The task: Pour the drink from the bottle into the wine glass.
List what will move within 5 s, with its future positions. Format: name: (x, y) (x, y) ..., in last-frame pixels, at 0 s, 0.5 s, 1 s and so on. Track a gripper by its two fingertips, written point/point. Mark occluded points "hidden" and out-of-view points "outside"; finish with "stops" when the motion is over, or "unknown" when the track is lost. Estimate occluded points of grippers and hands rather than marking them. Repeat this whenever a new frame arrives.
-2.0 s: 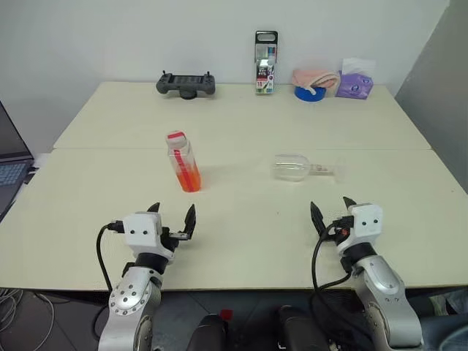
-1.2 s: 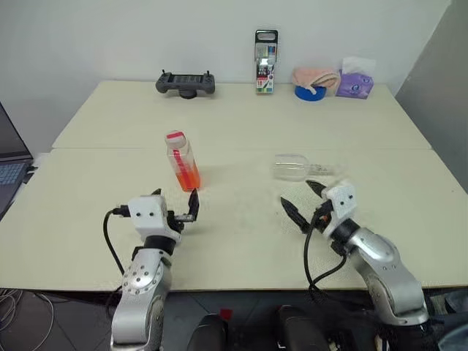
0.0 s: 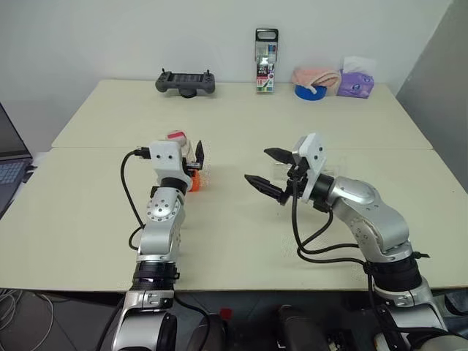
clear bottle of orange drink: (184, 162) (192, 165) (248, 187) (256, 194) (261, 203) (260, 204) (259, 198) (257, 196) stops
bottle cap with red stripe: (175, 137) (186, 140) (248, 162) (257, 169) (265, 178) (263, 180) (260, 173) (259, 171) (260, 170) stops
left gripper: (169, 142)/(200, 140) (181, 145)/(204, 146) (240, 162)/(265, 182) (249, 170)/(274, 191) (257, 178)/(282, 200) (255, 180)/(280, 202) (253, 175)/(278, 194) (252, 173)/(276, 191) stops
right gripper: (244, 175)/(264, 151) (253, 177)/(271, 148) (241, 168)/(259, 136) (245, 179)/(257, 152) (253, 189)/(257, 168) (255, 203)/(254, 166) (262, 187)/(273, 153) (256, 183)/(279, 152) (250, 180)/(277, 155) (243, 178)/(275, 157) (246, 172)/(267, 158)

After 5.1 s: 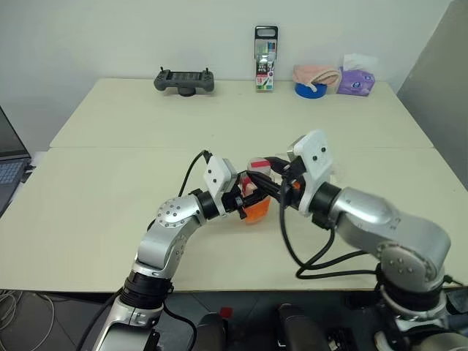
clear bottle of orange drink: (257, 192) (262, 194) (260, 194) (260, 194) (258, 195) (257, 194) (258, 189) (261, 186) (264, 184) (265, 184) (274, 189)
bottle cap with red stripe: (260, 167) (264, 169) (263, 170) (263, 170) (261, 171) (260, 171) (260, 166) (264, 162) (269, 160) (269, 161) (279, 165)
left gripper: (252, 170)/(276, 187) (258, 171)/(284, 188) (257, 173)/(282, 189) (256, 173)/(282, 189) (254, 173)/(280, 189) (253, 173)/(278, 187) (253, 168)/(278, 182) (257, 166)/(281, 179) (260, 164)/(285, 177) (260, 165)/(285, 178) (270, 169)/(295, 184)
right gripper: (246, 171)/(265, 158) (258, 183)/(259, 159) (256, 197)/(250, 162) (258, 192)/(258, 155) (267, 170)/(282, 135) (272, 150)/(302, 125) (265, 154)/(299, 134) (261, 153)/(297, 135) (254, 161)/(288, 145) (257, 163)/(281, 154) (272, 172)/(284, 156)

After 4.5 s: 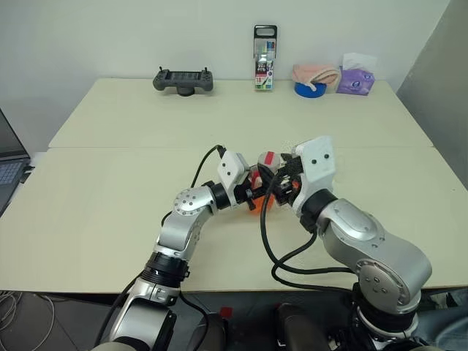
clear bottle of orange drink: (265, 184) (274, 189) (280, 192) (273, 186) (273, 185) (271, 182) (268, 181) (267, 184) (271, 185) (269, 186) (257, 180)
bottle cap with red stripe: (269, 161) (279, 165) (285, 168) (277, 162) (276, 160) (274, 158) (271, 157) (270, 160) (276, 160) (270, 177) (248, 243)
left gripper: (260, 165)/(285, 178) (270, 169)/(295, 184) (276, 171)/(302, 188) (269, 166)/(295, 181) (268, 165)/(294, 180) (266, 163)/(292, 176) (263, 162)/(288, 175) (263, 164)/(288, 178) (268, 166)/(294, 180) (265, 166)/(290, 180) (252, 160)/(276, 172)
right gripper: (257, 163)/(281, 154) (272, 172)/(284, 156) (284, 180)/(286, 157) (287, 189)/(285, 154) (288, 179)/(298, 145) (265, 178)/(291, 149) (254, 161)/(285, 140) (250, 158)/(281, 138) (256, 159)/(286, 139) (266, 168)/(296, 147) (280, 170)/(309, 150)

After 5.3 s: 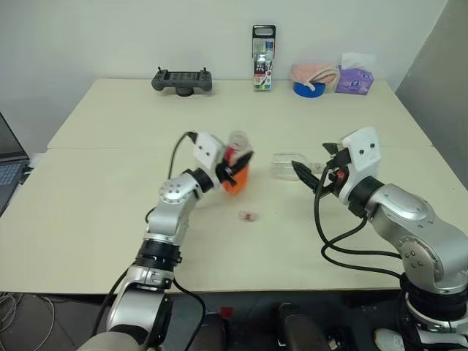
clear bottle of orange drink: (237, 164) (162, 162) (155, 168) (154, 169) (156, 168) (153, 168) (149, 170) (148, 170) (145, 172) stops
bottle cap with red stripe: (249, 216) (251, 228) (249, 229) (249, 229) (250, 228) (249, 229) (246, 229) (247, 229) (245, 230) stops
clear wine glass: (304, 168) (304, 168) (304, 168) (304, 168) (304, 168) (304, 168) (296, 166) (237, 148) (214, 134) (206, 126) (229, 141)
left gripper: (230, 146)/(254, 151) (148, 144)/(173, 143) (136, 159)/(173, 158) (137, 186)/(173, 186) (155, 215)/(186, 220) (205, 200)/(231, 214) (209, 199)/(234, 213) (153, 219)/(191, 222) (160, 218)/(202, 223) (194, 201)/(225, 214) (200, 199)/(225, 213)
right gripper: (291, 161)/(322, 144) (215, 208)/(230, 173) (211, 206)/(225, 170) (246, 196)/(259, 163) (292, 186)/(305, 155) (304, 181)/(316, 155) (304, 174)/(309, 162) (245, 158)/(249, 152) (216, 150)/(224, 144) (207, 143)/(216, 138) (228, 157)/(237, 153)

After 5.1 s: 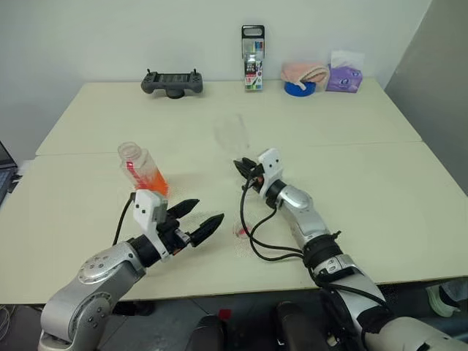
clear bottle of orange drink: (144, 173) (146, 173) (146, 173) (143, 174) (151, 171) (151, 171) (151, 171) (165, 145) (197, 106) (221, 105) (227, 109)
bottle cap with red stripe: (243, 230) (243, 230) (243, 230) (241, 230) (249, 230) (249, 230) (249, 230) (250, 230) stops
clear wine glass: (235, 146) (241, 152) (245, 157) (244, 157) (254, 156) (254, 156) (254, 156) (257, 155) stops
left gripper: (200, 200)/(224, 214) (192, 200)/(216, 212) (186, 199)/(211, 211) (185, 200)/(211, 212) (132, 195)/(167, 198) (130, 173)/(167, 174) (129, 151)/(167, 151) (151, 128)/(178, 128) (194, 88)/(216, 98) (234, 86)/(244, 107) (249, 94)/(245, 117)
right gripper: (233, 161)/(243, 157) (239, 167)/(248, 163) (242, 172)/(252, 167) (237, 199)/(254, 181) (281, 205)/(295, 182) (293, 184)/(304, 154) (303, 167)/(312, 131) (307, 167)/(322, 135) (313, 167)/(337, 141) (314, 174)/(341, 149) (317, 177)/(346, 154)

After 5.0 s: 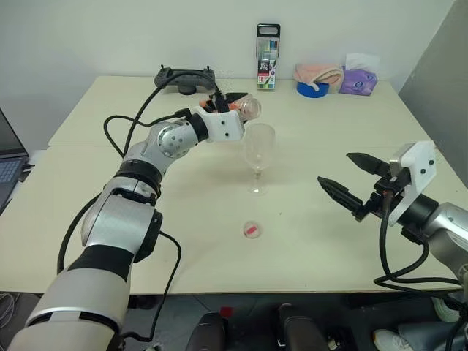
clear bottle of orange drink: (227, 109) (227, 105) (225, 97) (227, 96) (226, 98) (234, 98) (188, 97) (146, 142) (147, 159) stops
left gripper: (249, 94)/(245, 117) (249, 92)/(244, 116) (249, 88)/(242, 113) (252, 88)/(244, 112) (252, 91)/(244, 115) (253, 76)/(255, 102) (178, 78)/(205, 83) (129, 124)/(155, 123) (125, 146)/(157, 144) (129, 146)/(166, 147) (126, 116)/(162, 127)
right gripper: (317, 177)/(346, 154) (320, 176)/(350, 154) (320, 177)/(350, 154) (317, 176)/(347, 153) (312, 176)/(339, 152) (303, 164)/(331, 137) (271, 147)/(290, 107) (248, 170)/(258, 128) (247, 173)/(255, 133) (253, 172)/(261, 132) (278, 164)/(285, 127)

